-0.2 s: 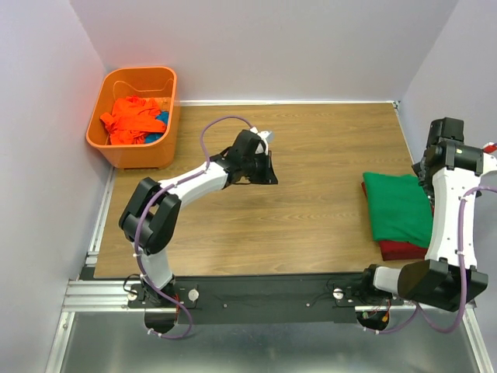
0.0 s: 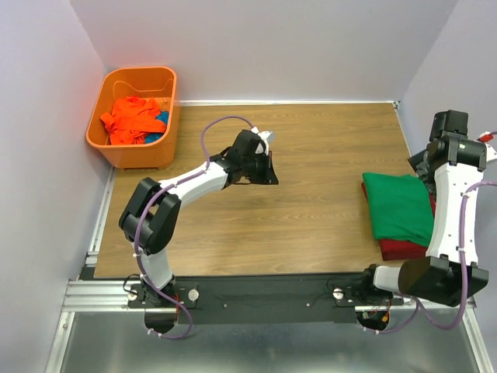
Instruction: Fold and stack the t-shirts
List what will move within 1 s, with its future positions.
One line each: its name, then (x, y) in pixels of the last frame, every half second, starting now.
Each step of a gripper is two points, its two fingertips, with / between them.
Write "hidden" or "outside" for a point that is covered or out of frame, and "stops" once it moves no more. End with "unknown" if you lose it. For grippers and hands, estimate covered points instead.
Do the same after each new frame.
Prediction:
robot's left gripper: (278, 182)/(278, 182) (273, 169)/(273, 169) (243, 165)/(243, 165)
robot's right gripper: (420, 173)/(437, 199) (355, 153)/(375, 171) (280, 164)/(303, 171)

